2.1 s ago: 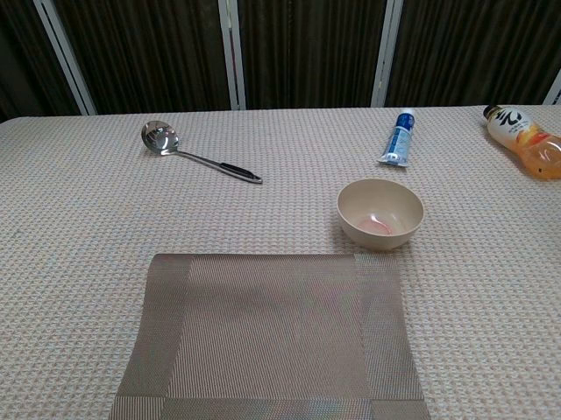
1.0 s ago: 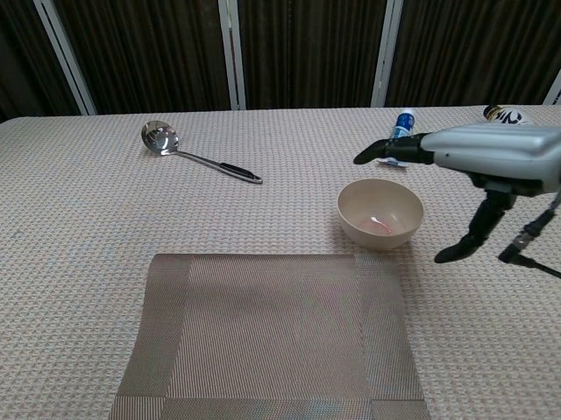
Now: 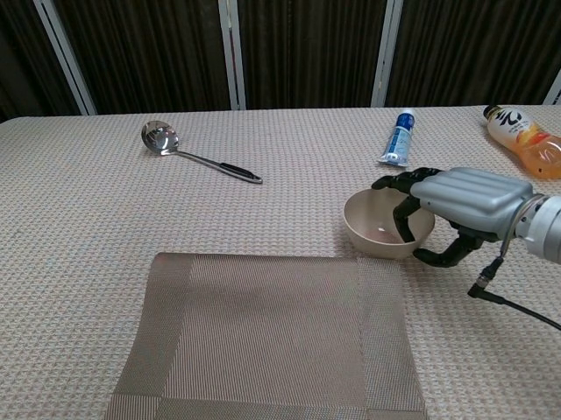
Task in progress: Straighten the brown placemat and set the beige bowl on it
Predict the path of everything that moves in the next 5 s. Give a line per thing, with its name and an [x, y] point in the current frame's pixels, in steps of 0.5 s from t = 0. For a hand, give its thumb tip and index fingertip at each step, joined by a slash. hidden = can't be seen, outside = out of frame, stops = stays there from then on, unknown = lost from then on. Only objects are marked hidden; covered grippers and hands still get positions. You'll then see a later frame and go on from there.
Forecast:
beige bowl: [388, 222] [418, 165] [489, 169] [518, 189] [524, 194] stops
left robot hand: outside outside outside outside outside [67, 357]/[134, 291] [69, 395]/[139, 342] [73, 418]/[144, 383] [87, 418]/[154, 387] [104, 418]/[167, 387] [112, 418]/[171, 399]
right robot hand: [415, 253]/[409, 241] [440, 192]/[436, 176] [511, 193]/[505, 177] [554, 214]/[552, 184] outside outside outside outside outside outside outside

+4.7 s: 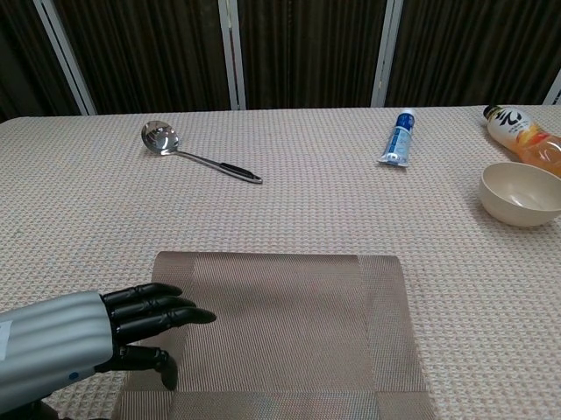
brown placemat: [274, 339] [278, 339] [279, 338] [280, 338] [279, 339] [274, 338] [277, 300] [270, 276] [258, 282] [254, 287] [254, 287]
left robot hand: [110, 418]/[171, 388] [114, 418]/[171, 406] [124, 418]/[167, 413] [134, 418]/[161, 417] [138, 406]/[147, 417] [168, 305]/[179, 310] [196, 190]/[205, 185] [172, 133]/[178, 125] [106, 138]/[103, 85] outside outside
right robot hand: outside outside outside outside outside outside outside outside outside [559, 245]/[517, 138] [516, 317]/[427, 216]

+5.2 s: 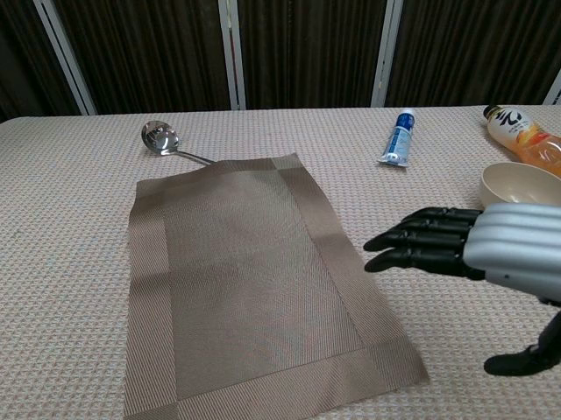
brown placemat: [254, 287] [254, 287] [254, 287] [253, 286] [250, 286] [265, 286] [315, 268] [378, 222] [393, 208] stops
right robot hand: [486, 366]/[366, 268] [450, 385]/[343, 304] [428, 390]/[331, 318] [415, 377]/[322, 305] [394, 347]/[338, 304] [403, 308]/[396, 307] [445, 239]/[436, 239] [462, 136]/[442, 131] [489, 86]/[412, 33] outside outside

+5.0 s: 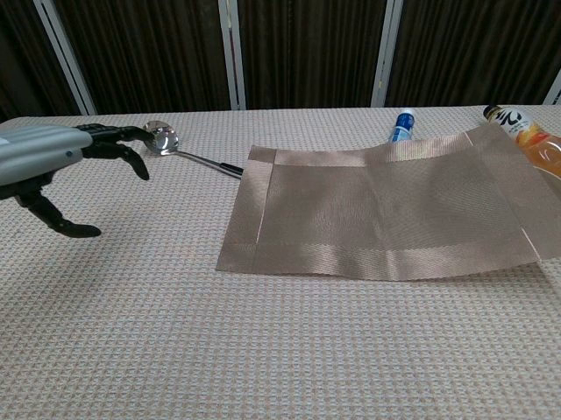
brown placemat: [394, 209] [394, 209] [394, 209] [398, 207] [400, 207] [399, 207] [397, 208] [375, 219] [323, 243] [279, 260] [264, 265]
left robot hand: [99, 232]/[146, 178] [170, 254]/[214, 210] [217, 262]/[260, 219] [227, 259]/[266, 224] [236, 253]/[266, 236] [238, 255]/[256, 250] [242, 254]/[248, 255] [213, 257]/[220, 259] [141, 274]/[149, 278] [83, 294]/[93, 298] [49, 296]/[79, 265]

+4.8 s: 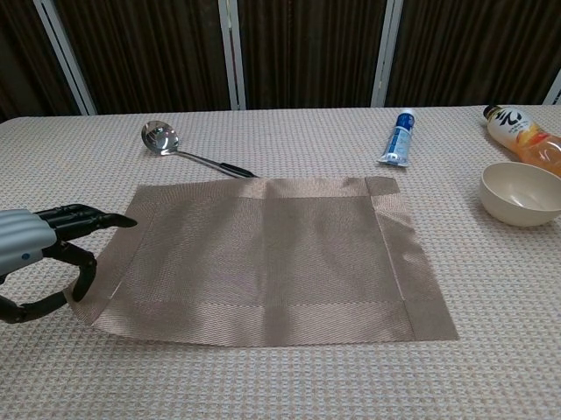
beige bowl: [523, 194] [523, 194] [523, 194] [523, 194] [523, 194] [509, 153] [441, 133] [320, 166] [265, 209] [261, 222] [267, 229]
left robot hand: [67, 296]/[76, 299] [22, 295]/[84, 214] outside outside outside outside outside outside outside outside outside
right robot hand: outside outside outside [553, 238]/[518, 187] [542, 240]/[518, 203] [521, 194]/[513, 166] [457, 170]/[454, 149] [348, 199]/[341, 182] [299, 237]/[292, 225] [301, 251]/[270, 213] [352, 228]/[289, 144]

